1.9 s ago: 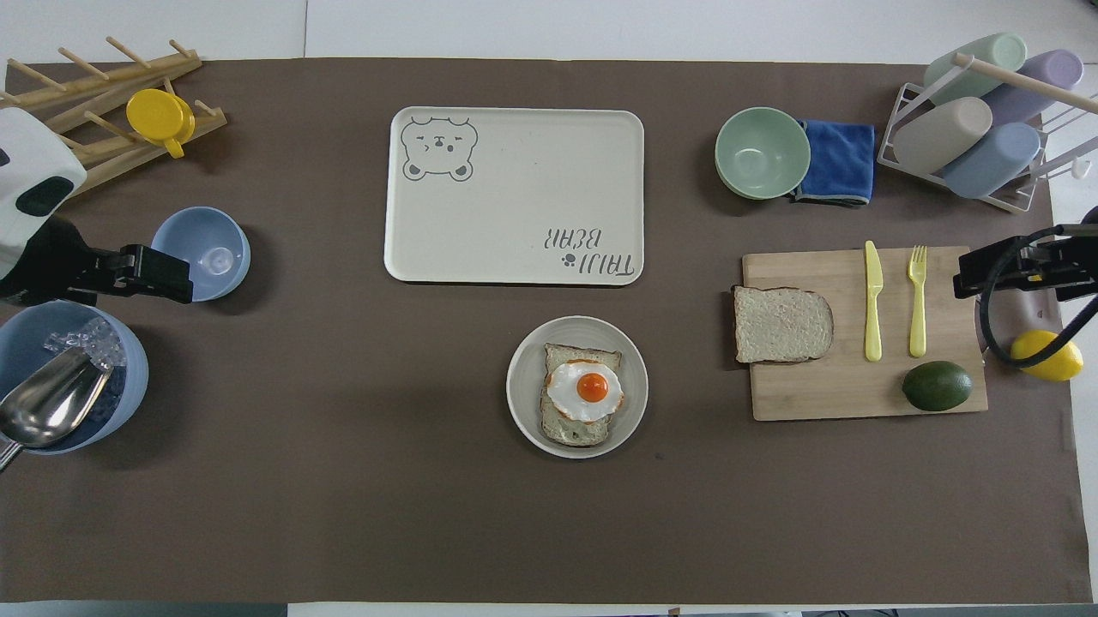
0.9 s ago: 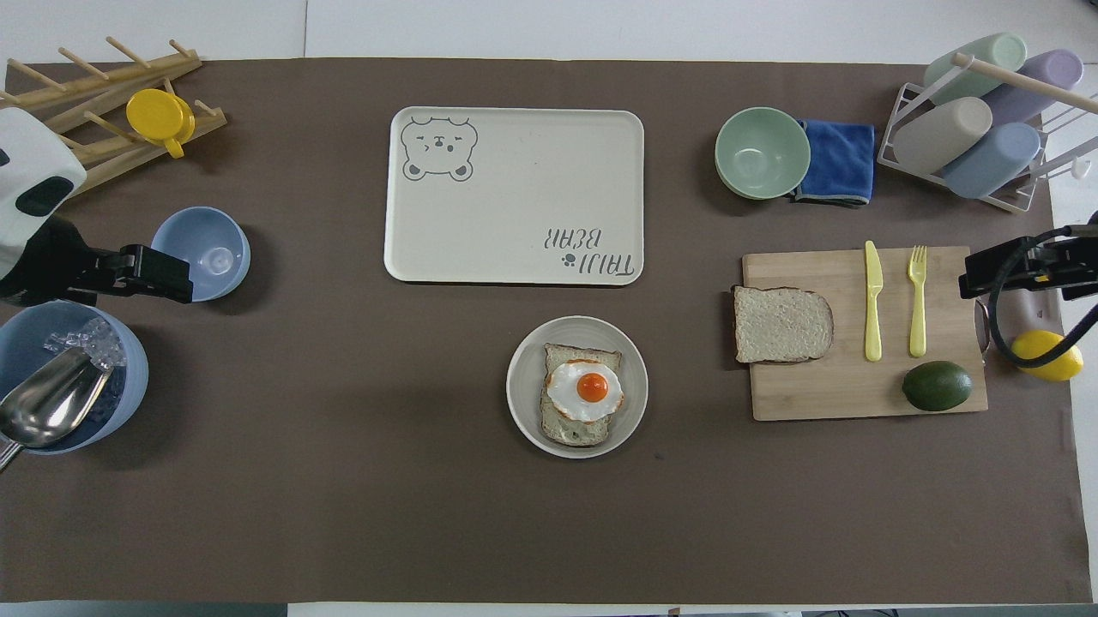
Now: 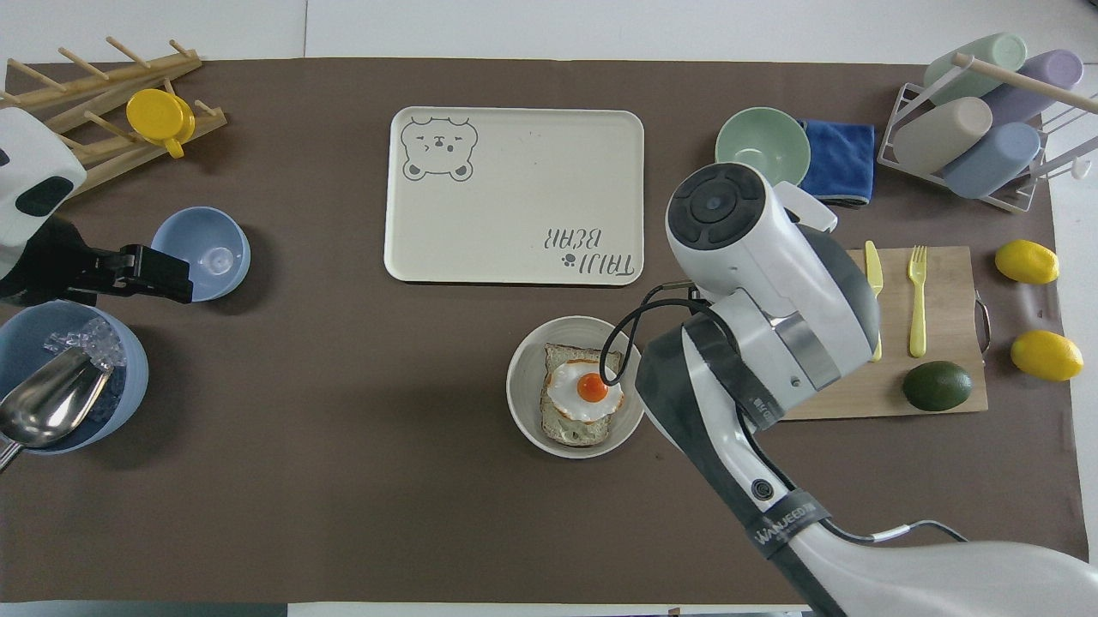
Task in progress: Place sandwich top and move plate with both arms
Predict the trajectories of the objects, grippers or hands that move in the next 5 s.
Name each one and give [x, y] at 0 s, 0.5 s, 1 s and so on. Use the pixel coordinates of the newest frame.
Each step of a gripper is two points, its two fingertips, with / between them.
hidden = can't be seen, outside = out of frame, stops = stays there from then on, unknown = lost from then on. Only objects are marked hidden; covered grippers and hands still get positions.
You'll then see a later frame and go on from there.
plain bread slice: hidden [782, 324] [782, 324] [797, 322] [785, 319] [759, 351] [650, 357] [597, 372] [592, 384] [592, 394] [591, 399]
robot's right gripper: [802, 308]/[728, 312] [770, 327]/[707, 331] [787, 335]/[727, 341] [784, 333]/[749, 337] [772, 327]/[764, 328] [750, 369]/[743, 370] [640, 379]/[633, 380] [596, 389]/[591, 390] [591, 402]/[586, 402] [577, 410]/[557, 413] [606, 372]/[533, 374]

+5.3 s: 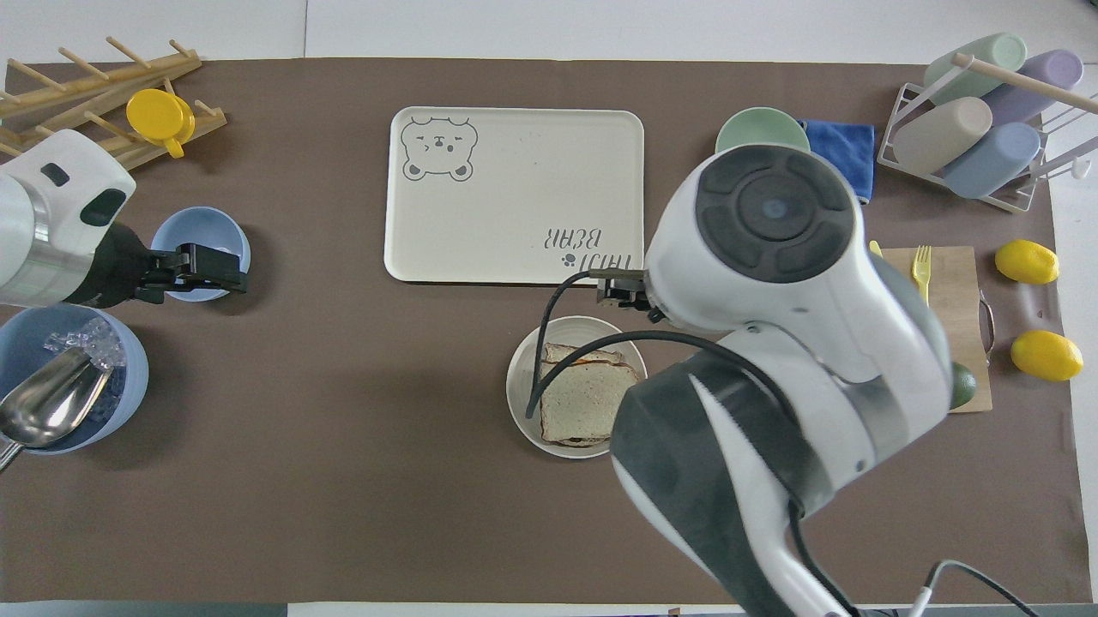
plain bread slice: [590, 401] [590, 401] [590, 401] [590, 401] [590, 401] [590, 401] [590, 401] [590, 401] [564, 353] [530, 290] [525, 222]
round white plate: [576, 386] [576, 386] [576, 386] [576, 386] [576, 386] [576, 386] [576, 386] [576, 386] [551, 341] [517, 281] [516, 216]
bread slice with fried egg: [580, 394] [580, 394] [580, 394] [580, 394] [580, 394] [580, 394] [580, 394] [580, 394] [554, 350] [520, 292] [518, 227]
robot's left gripper: [239, 280]/[160, 291] [420, 323]/[352, 332] [499, 360]/[438, 363] [516, 378]/[463, 383] [525, 390]/[481, 396] [518, 393]/[493, 398] [516, 395]/[505, 397] [513, 395]/[511, 396] [498, 377]/[496, 378] [447, 305]/[444, 306] [441, 238]/[439, 239]
robot's right gripper: [719, 306]/[635, 298] [949, 280]/[854, 268] [996, 286]/[899, 273] [1000, 300]/[905, 291] [1036, 295]/[943, 291] [1023, 295]/[929, 295] [1063, 296]/[969, 296] [1069, 295]/[975, 294] [1083, 298]/[989, 294] stops

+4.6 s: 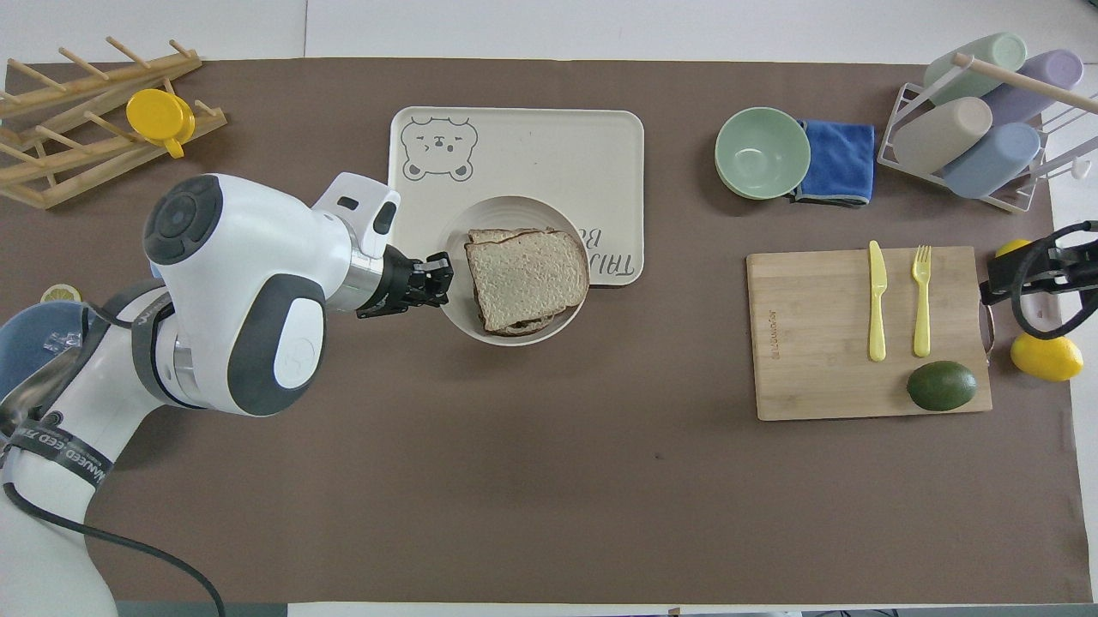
plain bread slice: [525, 279] [525, 215] [528, 201] stops
round white plate: [511, 271] [516, 210] [516, 197] stops
bread slice with fried egg: [515, 281] [518, 220] [522, 207] stops
robot's left gripper: [442, 295]/[440, 297] [445, 234]/[443, 235] [456, 219]/[453, 221] [454, 224]/[452, 226] [459, 211]/[427, 231] [373, 174]/[318, 208] [237, 193]/[166, 221] [143, 250]/[54, 270] [127, 270]/[31, 289] [129, 287]/[32, 304] [162, 291]/[69, 304]

